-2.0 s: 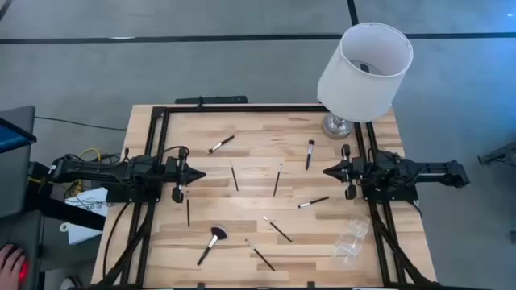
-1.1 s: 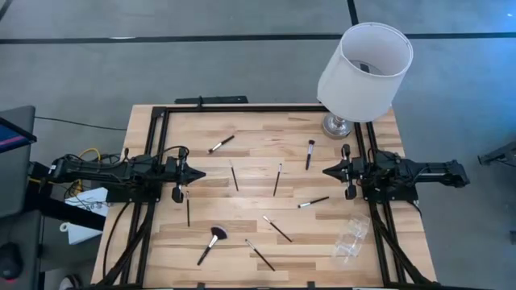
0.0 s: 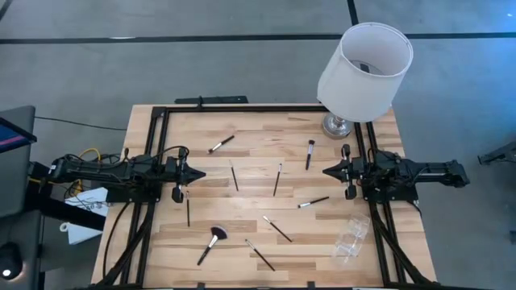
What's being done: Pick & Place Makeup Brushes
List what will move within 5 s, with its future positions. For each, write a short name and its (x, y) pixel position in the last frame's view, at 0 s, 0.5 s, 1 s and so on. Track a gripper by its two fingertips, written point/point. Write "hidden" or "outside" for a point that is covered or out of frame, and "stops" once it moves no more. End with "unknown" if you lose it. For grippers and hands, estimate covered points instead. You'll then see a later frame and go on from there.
robot's left gripper: (206, 175)/(206, 175) (206, 175)/(206, 175) (206, 175)/(206, 175) (206, 175)/(206, 175) (206, 175)/(206, 175) (205, 167)/(205, 167) (187, 146)/(187, 147) (215, 172)/(215, 172) (237, 172)/(237, 172) (235, 178)/(235, 178) (233, 181)/(234, 183)
robot's right gripper: (322, 172)/(322, 172) (322, 172)/(322, 172) (322, 172)/(322, 172) (322, 172)/(322, 172) (322, 172)/(322, 172) (322, 172)/(322, 172) (322, 171)/(322, 171) (336, 156)/(336, 156) (334, 131)/(334, 131) (319, 145)/(319, 145) (295, 150)/(295, 149)

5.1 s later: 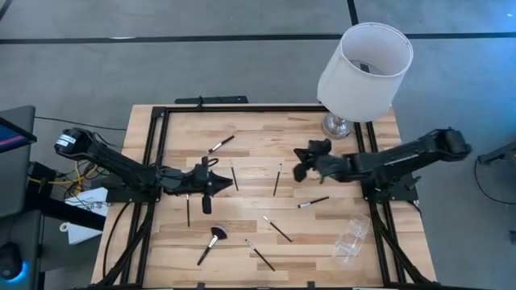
round-headed makeup brush: hidden hidden (310, 154) (310, 154) (310, 154) (310, 154) (310, 155) (311, 166) (312, 179) (327, 206) (341, 231)
robot's left gripper: (233, 181)/(233, 183) (226, 185)/(225, 186) (206, 163)/(206, 165) (210, 157)/(209, 158) (205, 156)/(205, 157) (206, 157)/(206, 159) (207, 157)/(206, 159) (208, 158)/(207, 160) (208, 160)/(207, 162) (207, 169)/(207, 170) (209, 176)/(209, 177)
robot's right gripper: (293, 150)/(294, 149) (298, 155)/(305, 153) (305, 152)/(311, 151) (307, 151)/(312, 151) (306, 147)/(311, 147) (306, 153)/(312, 152) (307, 158)/(309, 158) (306, 165)/(307, 164) (310, 179)/(311, 178) (317, 207)/(318, 206) (339, 234)/(339, 231)

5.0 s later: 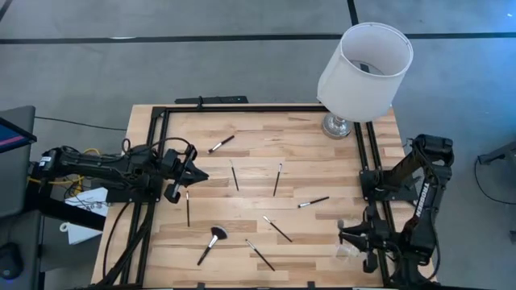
round-headed makeup brush: (341, 231) (342, 226) (343, 210) (358, 218) (356, 214) (357, 217) (355, 216) (353, 217) (353, 221) stops
robot's left gripper: (209, 176)/(209, 177) (215, 177)/(215, 178) (220, 175)/(220, 176) (220, 175)/(220, 176) (220, 178)/(220, 179) (223, 178)/(223, 179) (224, 178)/(224, 179) (224, 181)/(224, 182) (223, 185)/(223, 186) (226, 188)/(226, 189) (227, 191)/(227, 193)
robot's right gripper: (339, 234)/(339, 231) (340, 227)/(341, 225) (341, 209)/(341, 207) (357, 219)/(357, 217) (354, 213)/(354, 211) (356, 218)/(355, 215) (353, 216)/(353, 213) (353, 217)/(353, 215) (351, 218)/(350, 211) (349, 217)/(349, 209) (331, 192)/(334, 185)

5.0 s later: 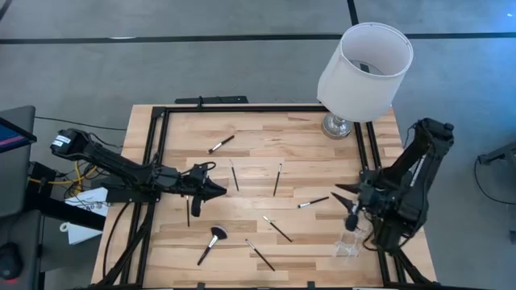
robot's left gripper: (227, 191)/(227, 193) (225, 199)/(225, 200) (224, 208)/(224, 210) (224, 208)/(224, 209) (222, 214)/(221, 215) (216, 211)/(216, 212) (210, 195)/(209, 197) (209, 182)/(209, 184) (212, 192)/(212, 194) stops
robot's right gripper: (331, 192)/(334, 185) (275, 193)/(277, 186) (272, 185)/(274, 179) (268, 198)/(270, 192) (261, 213)/(264, 207) (269, 222)/(271, 218) (270, 224)/(272, 221) (271, 225)/(273, 222) (273, 226)/(275, 222) (275, 224)/(276, 221) (276, 229)/(277, 225)

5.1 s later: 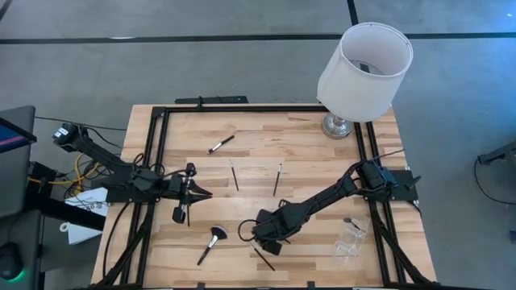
thin makeup brush: (277, 230) (277, 230) (277, 230) (278, 227) (281, 223) (284, 224) (289, 227) (295, 230) (326, 236) (335, 244) (336, 246)
robot's right gripper: (273, 230)/(275, 227) (266, 229)/(267, 225) (266, 231)/(268, 225) (273, 229)/(274, 224) (275, 226)/(275, 224) (273, 224)/(273, 223) (270, 231)/(270, 231) (294, 228)/(294, 228) (327, 236)/(327, 236) (335, 245)/(335, 245) (336, 246)/(336, 246)

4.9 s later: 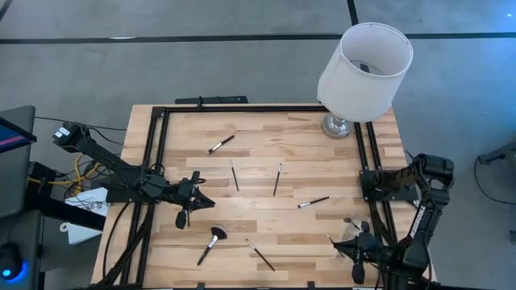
robot's left gripper: (215, 204)/(215, 206) (215, 204)/(215, 206) (215, 204)/(215, 205) (215, 205)/(215, 207) (215, 206)/(214, 208) (216, 199)/(216, 200) (217, 193)/(217, 194) (217, 190)/(217, 192) (217, 191)/(217, 192) (217, 191)/(217, 193) (217, 197)/(217, 198)
robot's right gripper: (335, 246)/(335, 246) (337, 248)/(338, 246) (325, 239)/(326, 236) (299, 218)/(300, 215) (308, 210)/(308, 207) (313, 208)/(313, 205) (312, 202)/(312, 200) (311, 206)/(311, 203) (311, 205)/(311, 204) (305, 210)/(305, 209) (313, 213)/(313, 211)

